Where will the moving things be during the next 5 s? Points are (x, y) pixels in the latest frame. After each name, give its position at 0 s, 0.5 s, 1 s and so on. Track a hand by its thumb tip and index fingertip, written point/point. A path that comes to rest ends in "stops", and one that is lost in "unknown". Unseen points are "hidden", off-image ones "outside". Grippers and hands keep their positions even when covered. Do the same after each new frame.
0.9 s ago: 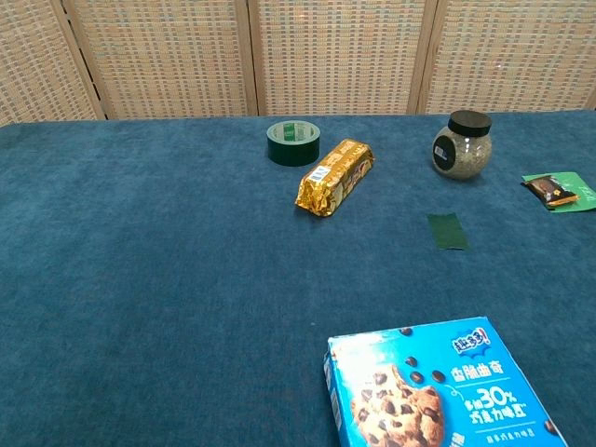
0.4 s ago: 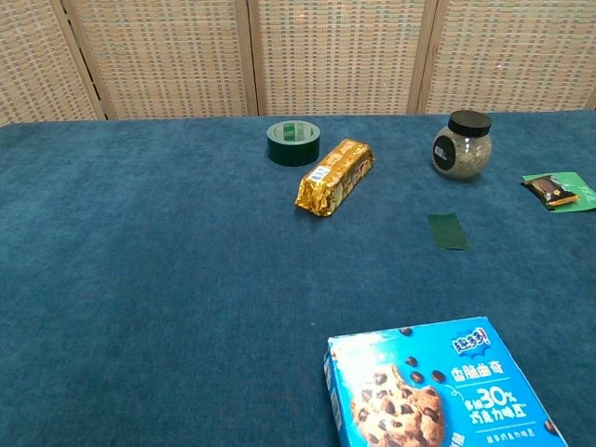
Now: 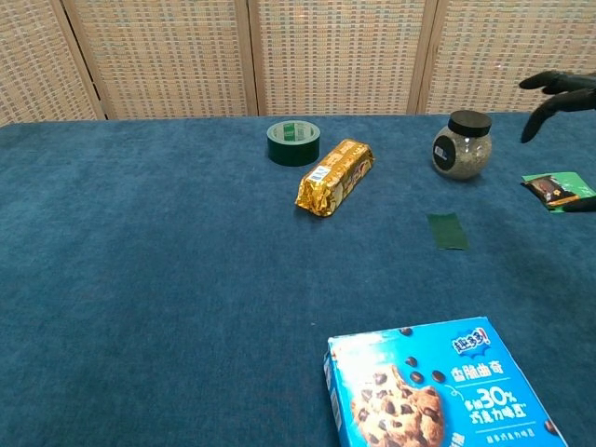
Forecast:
strip of green tape: (448, 231) (448, 231) (448, 231) (448, 231) (447, 229) (449, 225) (449, 225) (449, 224) (444, 218) (510, 90) (570, 87)
five-fingered robot hand: (564, 208)/(523, 141) (452, 237)/(425, 192) (453, 250)/(426, 208) (452, 256)/(428, 217) (453, 249)/(433, 211) (453, 226)/(439, 203) (453, 226)/(440, 210) (451, 225)/(451, 216) (445, 214)/(448, 210) (519, 76)/(523, 71) outside

